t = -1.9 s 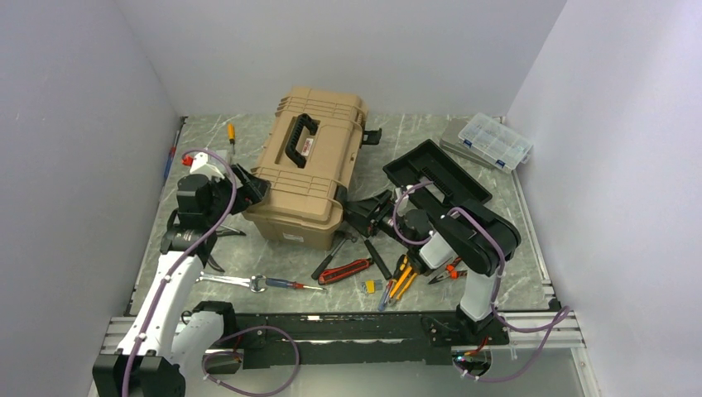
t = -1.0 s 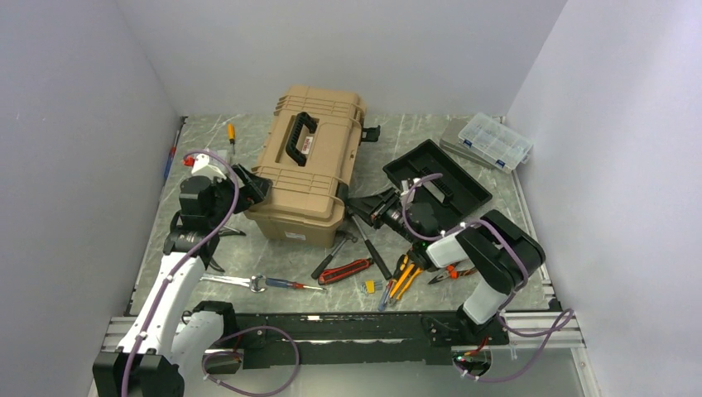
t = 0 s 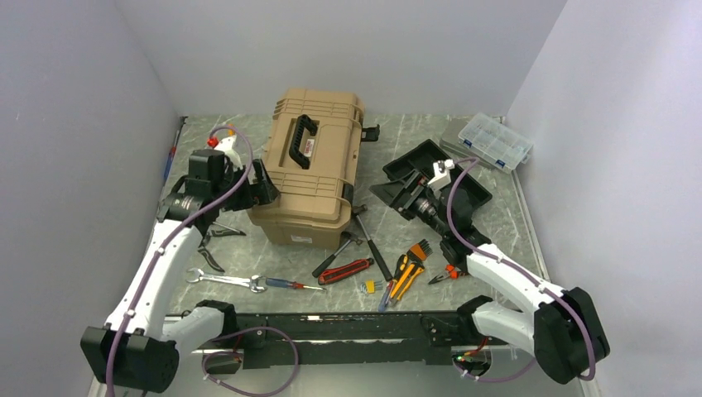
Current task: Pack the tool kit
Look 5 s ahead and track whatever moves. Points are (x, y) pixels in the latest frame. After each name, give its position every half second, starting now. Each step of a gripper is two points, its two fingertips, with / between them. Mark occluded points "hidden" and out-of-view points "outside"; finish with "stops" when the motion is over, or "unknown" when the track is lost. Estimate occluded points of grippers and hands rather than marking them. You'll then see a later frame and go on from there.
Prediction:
robot's left gripper: (248, 198)/(278, 193) (263, 158)/(291, 155) (292, 147)/(305, 145) (300, 146)/(305, 145) (292, 149)/(301, 145) (250, 150)/(281, 147) (242, 187)/(270, 180) (252, 188)/(275, 180) stops
robot's right gripper: (371, 186)/(384, 197) (377, 193)/(389, 202) (377, 197)/(388, 206) (370, 203)/(377, 215) (368, 201)/(375, 212) (368, 201)/(376, 212) (364, 203)/(372, 213) (349, 214)/(350, 215) (341, 213)/(341, 213) (347, 208)/(347, 208) (347, 207)/(347, 207)

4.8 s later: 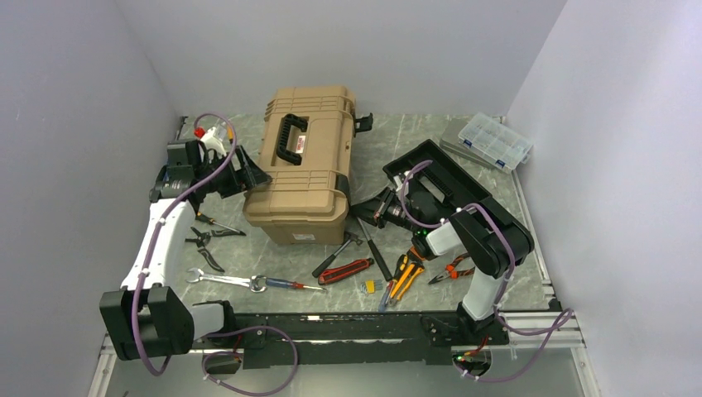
robot's left gripper: (251, 186)/(271, 179) (253, 189)/(271, 180) (248, 187)/(267, 177) (253, 216)/(274, 205) (253, 218)/(275, 207) (250, 209)/(272, 199) (273, 202)/(292, 198) (279, 198)/(298, 194) (278, 196)/(297, 193) (278, 195)/(297, 192) (252, 189)/(274, 185)
robot's right gripper: (347, 207)/(347, 208) (343, 202)/(343, 202) (343, 190)/(343, 191) (345, 165)/(345, 165) (340, 162)/(342, 166) (328, 148)/(341, 153) (320, 159)/(327, 163) (325, 157)/(327, 159) (324, 153)/(326, 154) (299, 155)/(304, 156) (311, 151)/(329, 148)

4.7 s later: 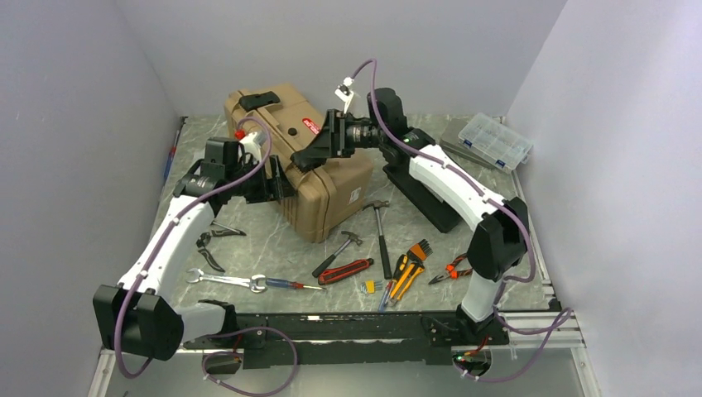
tan toolbox: (298, 161) (298, 161) (298, 161) (299, 160) (300, 159) (303, 157) (308, 154) (312, 152) (320, 146) (333, 137) (326, 140)
robot's left gripper: (276, 195)/(296, 192) (237, 198)/(260, 190) (241, 208)/(255, 194) (248, 195)/(257, 178) (261, 183)/(265, 173) (262, 174)/(264, 170) (254, 166)/(258, 162) (257, 152)/(260, 148) (271, 132)/(274, 128) (294, 108)/(298, 105) (313, 93)/(313, 93)
robot's right gripper: (303, 154)/(313, 154) (315, 152)/(335, 149) (352, 132)/(373, 135) (339, 141)/(358, 146) (337, 145)/(355, 150) (338, 147)/(356, 152) (346, 143)/(362, 150) (349, 142)/(365, 149) (359, 136)/(375, 144) (373, 134)/(389, 142) (367, 154)/(382, 160)

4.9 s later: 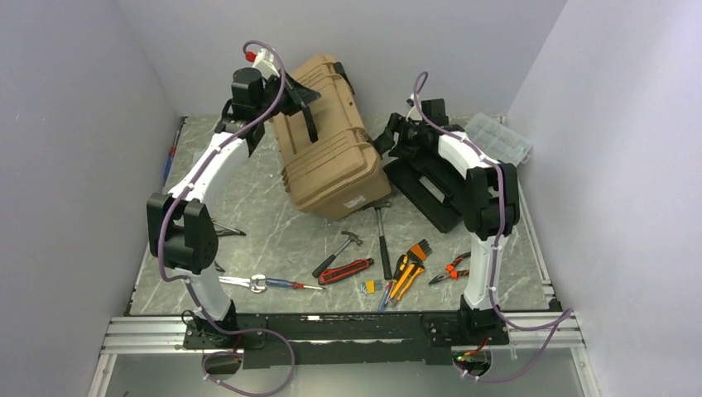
tan toolbox: (329, 138) (314, 151) (314, 151) (314, 151) (314, 151) (331, 155) (338, 157) (339, 157) (335, 156) (330, 156) (327, 156)
robot's left gripper: (319, 94)/(319, 94) (292, 93)/(292, 93) (277, 112)/(291, 108) (269, 135)/(298, 131) (263, 150)/(284, 141) (278, 158)/(296, 151) (275, 145)/(299, 140) (306, 118)/(333, 116) (334, 120)/(356, 122) (340, 127)/(342, 127) (330, 123)/(335, 124)
robot's right gripper: (372, 149)/(387, 155) (353, 177)/(368, 183) (371, 176)/(387, 184) (370, 150)/(389, 160) (342, 123)/(363, 133) (332, 111)/(352, 121) (341, 114)/(364, 123) (383, 115)/(407, 126) (403, 120)/(426, 131) (406, 123)/(427, 135) (394, 132)/(414, 144)

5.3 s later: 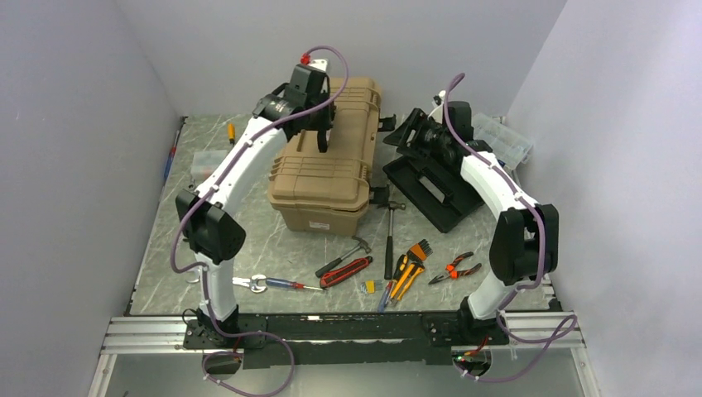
tan toolbox: (326, 157) (319, 155) (317, 152) (314, 148) (309, 144) (307, 142) (303, 140) (299, 139) stops
robot's left gripper: (324, 121)/(328, 121) (309, 116)/(313, 116) (299, 114)/(307, 113) (215, 99)/(249, 89) (203, 140)/(235, 130) (177, 140)/(216, 137) (196, 137)/(231, 136) (196, 124)/(233, 129) (197, 123)/(233, 128) (254, 144)/(281, 159) (311, 211)/(339, 225)
robot's right gripper: (386, 140)/(398, 149) (375, 142)/(375, 142) (347, 134)/(347, 134) (315, 112)/(315, 112) (279, 117)/(279, 117) (257, 120)/(257, 120) (250, 120)/(255, 120) (240, 124)/(256, 124) (260, 129)/(278, 129) (327, 131)/(352, 133) (370, 163)/(396, 166)

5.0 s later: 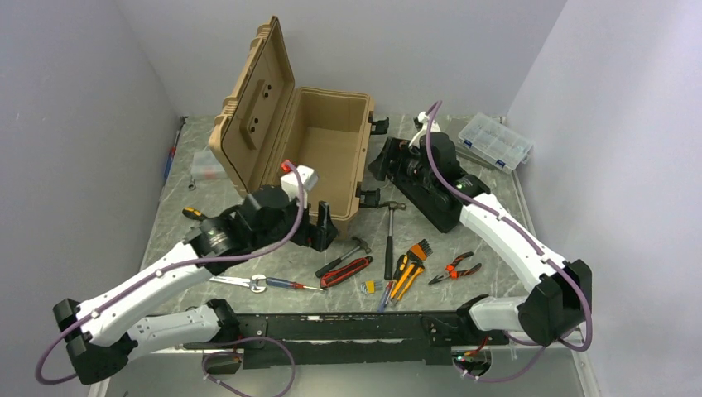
tan toolbox: (295, 139) (295, 139) (294, 136) (298, 122) (296, 122) (283, 136) stops
long black-handled hammer: (391, 239) (391, 239) (391, 239) (391, 239) (391, 239) (390, 239) (387, 235) (386, 214) (382, 184) (392, 214) (388, 218)
robot's left gripper: (311, 218)/(339, 230) (299, 245)/(329, 250) (281, 229)/(309, 227) (283, 206)/(310, 203) (274, 210)/(301, 207) (272, 231)/(300, 229) (274, 225)/(304, 225) (275, 230)/(303, 241) (286, 246)/(310, 261) stops
robot's right gripper: (370, 166)/(397, 169) (375, 185)/(401, 188) (381, 188)/(406, 194) (387, 193)/(413, 200) (388, 219)/(408, 223) (386, 244)/(402, 247) (386, 240)/(388, 240) (389, 211)/(390, 212) (381, 173)/(383, 174) (329, 141)/(329, 141) (360, 174)/(381, 176)

